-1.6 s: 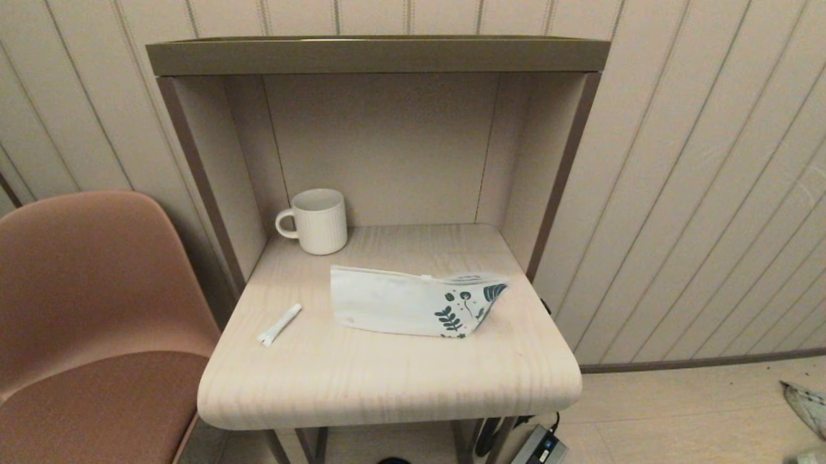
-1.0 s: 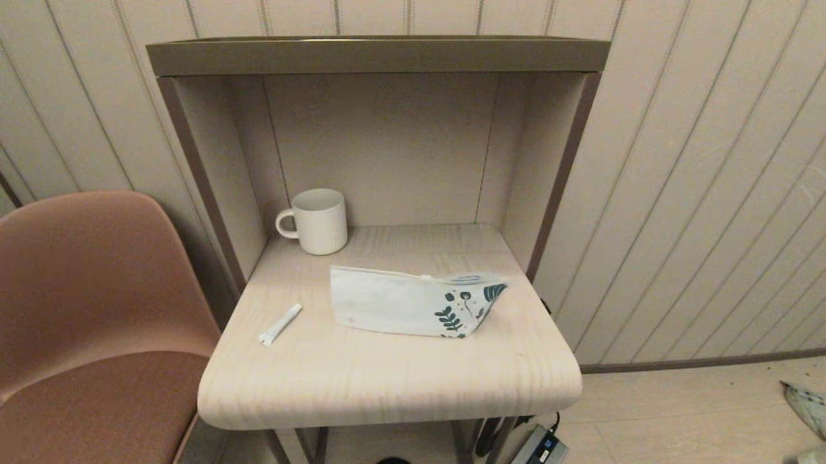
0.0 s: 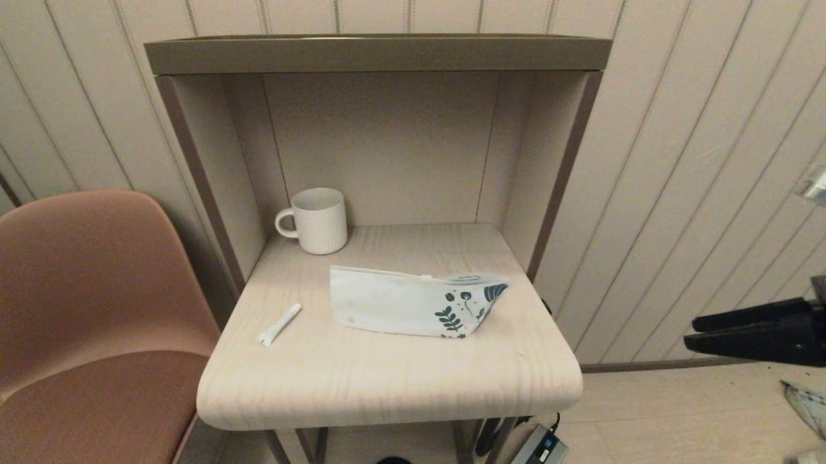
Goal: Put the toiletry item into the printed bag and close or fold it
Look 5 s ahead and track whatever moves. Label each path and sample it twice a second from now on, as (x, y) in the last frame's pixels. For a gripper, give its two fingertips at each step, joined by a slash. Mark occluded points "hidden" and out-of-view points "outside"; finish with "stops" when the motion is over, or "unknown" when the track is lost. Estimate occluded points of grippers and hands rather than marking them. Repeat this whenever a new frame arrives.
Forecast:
white leaf-printed zip bag: (414, 303) (414, 303) (414, 303) (414, 303) (414, 303) (414, 303) (416, 306) (418, 310) (420, 314) (428, 310) (435, 305)
robot's left gripper: outside outside outside outside outside outside outside outside outside outside (101, 223)/(102, 224)
robot's right gripper: (684, 344)/(692, 328) (627, 369)/(631, 327) (574, 308)/(564, 271) (510, 317)/(509, 281) (481, 322)/(483, 284) (469, 328)/(472, 288) (470, 325)/(473, 287) (471, 307)/(471, 306) (475, 311)/(475, 309) (496, 317)/(496, 316) (496, 306)/(496, 304)

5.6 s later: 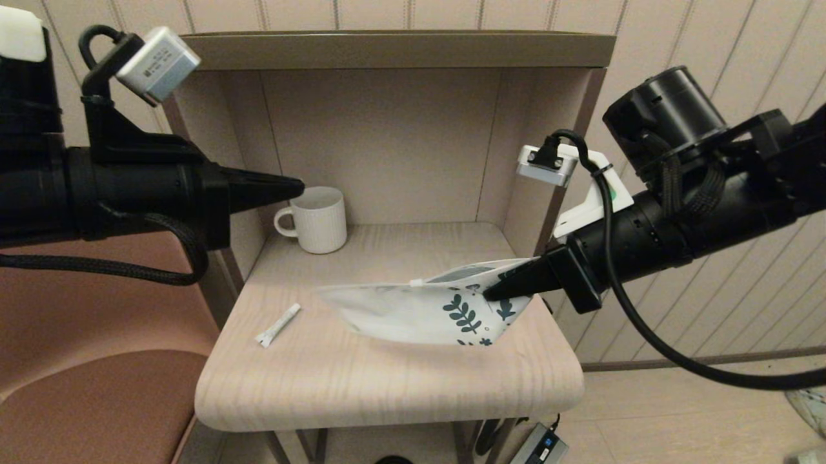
white leaf-printed zip bag: (431, 308) (432, 312) (435, 301) (438, 289) stops
robot's left gripper: (302, 183)/(303, 184) (376, 215)/(378, 216) (409, 212)/(430, 232) (412, 243)/(450, 285) (417, 241)/(461, 291) (423, 235)/(468, 291) (415, 227)/(451, 295) (420, 237)/(449, 294) (432, 264)/(434, 267) stops
robot's right gripper: (487, 299)/(488, 297) (491, 303)/(492, 302) (498, 290)/(499, 288) (498, 275)/(499, 274) (496, 276)/(497, 275) stops

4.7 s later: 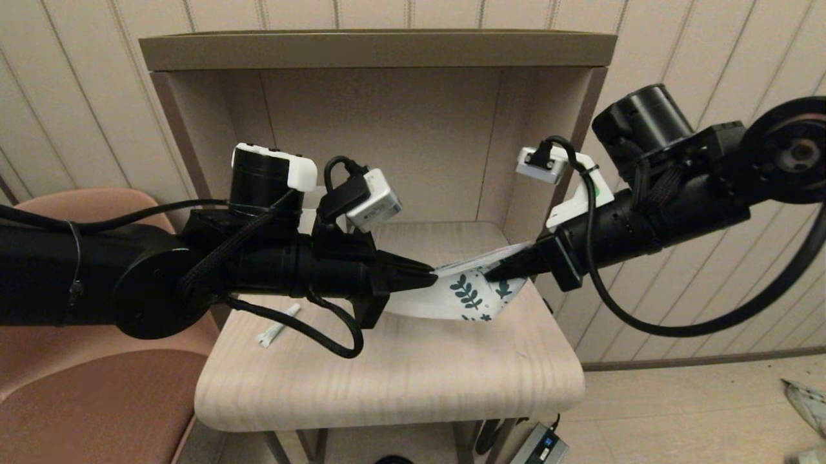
white leaf-printed zip bag: (434, 287) (440, 290) (454, 292) (469, 293) (480, 295) (485, 300) (469, 296) (454, 286) (455, 286) (458, 288) (464, 296)
robot's left gripper: (432, 269)/(434, 272) (426, 259)/(428, 262) (421, 255)/(422, 257) (410, 256)/(411, 259) (392, 252)/(393, 255) (379, 255)/(380, 258) (381, 252)/(382, 255) (381, 251)/(383, 254) (377, 248)/(379, 251) (359, 244)/(361, 246) (357, 242)/(367, 265)
robot's right gripper: (491, 279)/(492, 278) (496, 285)/(497, 284) (510, 293)/(510, 292) (521, 295)/(521, 293) (533, 299)/(533, 297) (537, 305)/(537, 303) (516, 312)/(517, 310) (497, 303)/(497, 302) (507, 307)/(508, 305) (520, 302)/(520, 300) (520, 306)/(520, 304)

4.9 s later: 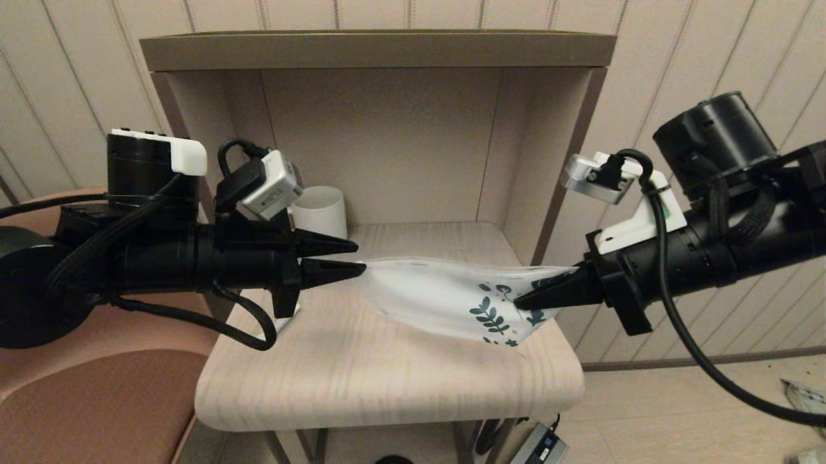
white leaf-printed zip bag: (462, 298) (478, 281) (496, 263) (503, 265) (511, 268) (514, 270) (517, 272) (519, 274) (520, 279) stops
robot's left gripper: (358, 245)/(365, 262) (334, 220)/(355, 264) (290, 274)/(316, 314) (277, 301)/(278, 302) (269, 319)/(282, 326) (263, 311)/(303, 330) (279, 307)/(313, 322) (291, 325)/(292, 325) (292, 296)/(293, 296) (286, 297)/(304, 311) (276, 305)/(311, 337)
robot's right gripper: (519, 306)/(520, 304) (537, 290)/(538, 288) (559, 274)/(559, 272) (566, 282)/(566, 280) (577, 281)/(577, 279) (585, 281)/(585, 280) (585, 284)/(585, 282) (586, 286)/(586, 285) (586, 291)/(586, 290) stops

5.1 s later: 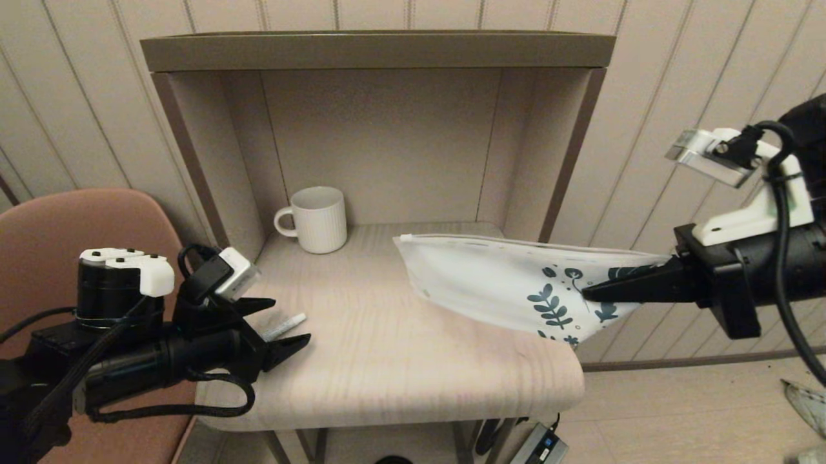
white leaf-printed zip bag: (519, 284) (519, 285) (519, 289) (519, 294) (514, 314) (477, 314) (448, 311) (436, 307) stops
small white toothpaste tube: (281, 329) (281, 329) (280, 320) (279, 310) (279, 254) (314, 221) (361, 216) (417, 252) (435, 277) (445, 283) (447, 273)
robot's left gripper: (274, 301)/(310, 334) (272, 307)/(311, 345) (282, 317)/(299, 334) (289, 325)/(290, 326) (291, 250)/(292, 251) (306, 206)/(307, 207) (380, 205)/(381, 207) (425, 249)/(426, 251) (441, 279)/(442, 281) (451, 284)/(451, 286) (455, 270)/(455, 272)
robot's right gripper: (587, 295)/(587, 294) (585, 297)/(585, 296) (585, 298)/(585, 296) (586, 298)/(586, 296) (577, 325)/(577, 323) (529, 326)/(529, 323) (506, 319)/(507, 317) (497, 314)/(498, 312) (496, 310)/(496, 308) (497, 312)/(497, 310) (496, 318)/(496, 316)

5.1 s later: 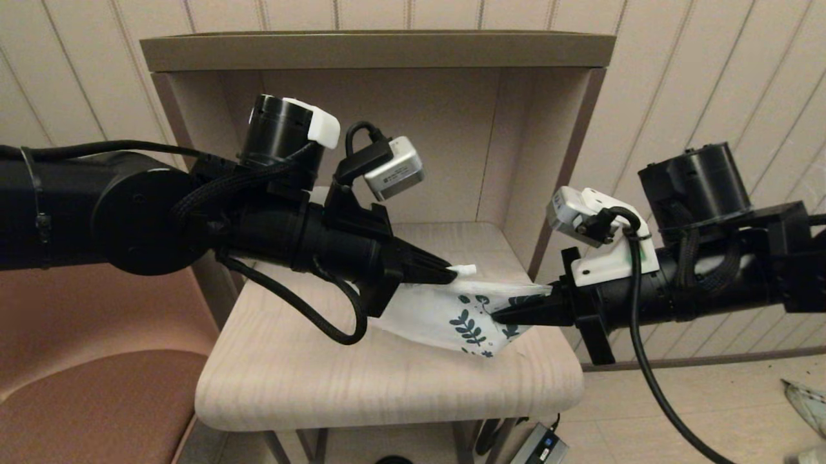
white leaf-printed zip bag: (436, 313) (436, 314) (435, 316) (435, 316) (435, 316) (435, 316) (437, 318) (434, 323) (429, 329) stops
small white toothpaste tube: (448, 272) (447, 270) (445, 268) (445, 275) (444, 283) (445, 288) (447, 292) (445, 286) (441, 266) stops
robot's left gripper: (455, 270)/(455, 271) (452, 282)/(453, 284) (452, 264)/(453, 266) (446, 272)/(447, 274) (445, 278)/(446, 280) (451, 288)/(452, 290) (455, 288)/(456, 290) (453, 282)/(454, 283) (445, 277)/(445, 279) (445, 257)/(445, 259) (445, 271)/(446, 272)
robot's right gripper: (495, 319)/(496, 317) (497, 320)/(497, 317) (497, 321)/(497, 318) (496, 320)/(497, 317) (497, 321)/(497, 318) (496, 321)/(496, 318) (495, 323)/(495, 321) (496, 328)/(496, 325) stops

